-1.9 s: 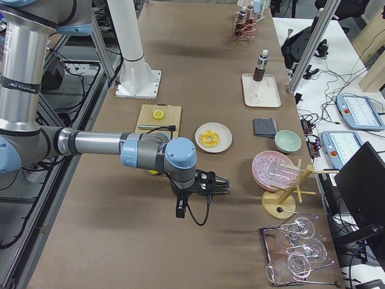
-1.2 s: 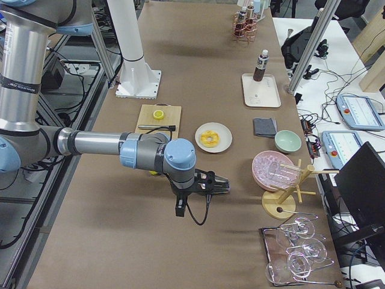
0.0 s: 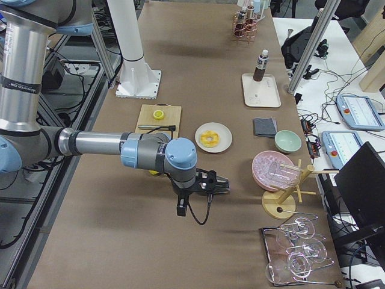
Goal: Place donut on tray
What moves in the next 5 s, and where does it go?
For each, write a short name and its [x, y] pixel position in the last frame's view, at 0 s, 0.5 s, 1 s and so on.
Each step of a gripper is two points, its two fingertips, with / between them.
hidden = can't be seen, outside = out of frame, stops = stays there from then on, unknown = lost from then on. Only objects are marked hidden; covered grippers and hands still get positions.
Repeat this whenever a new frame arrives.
yellow glazed donut: [209, 138] [209, 138] [209, 138] [209, 138] [209, 138] [209, 138] [209, 138] [209, 138] [210, 138] [231, 120] [243, 108]
round white plate: [214, 137] [214, 137] [214, 137] [214, 137] [214, 137] [214, 137] [214, 136] [214, 135] [214, 134] [234, 117] [247, 106]
black robot gripper: [181, 216]/[182, 211] [188, 205]/[189, 201] [195, 195]/[196, 191] [197, 184]/[198, 180] [198, 173]/[199, 170] [199, 162]/[201, 159] [200, 158]/[201, 155] [200, 155]/[202, 152] [201, 150]/[203, 147] [219, 132]/[221, 129] [232, 118]/[233, 115]

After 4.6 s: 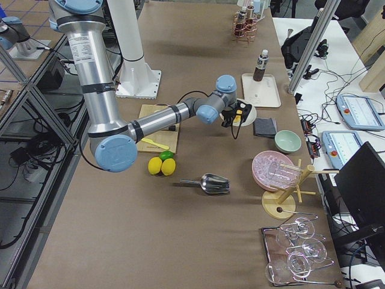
yellow glazed donut: [236, 114] [245, 106] [254, 97] [262, 89] [260, 93] stops
round white plate: [240, 113] [249, 104] [259, 95] [267, 87] [264, 92] stops
black robot gripper: [224, 126]/[226, 123] [235, 115]/[236, 112] [245, 104]/[246, 101] [254, 94]/[255, 91] [250, 93]/[249, 89] [244, 105]/[244, 101] [238, 120]/[239, 116] [222, 161]/[223, 158] [211, 188]/[212, 184] [204, 201]/[205, 197] [197, 214]/[198, 210]

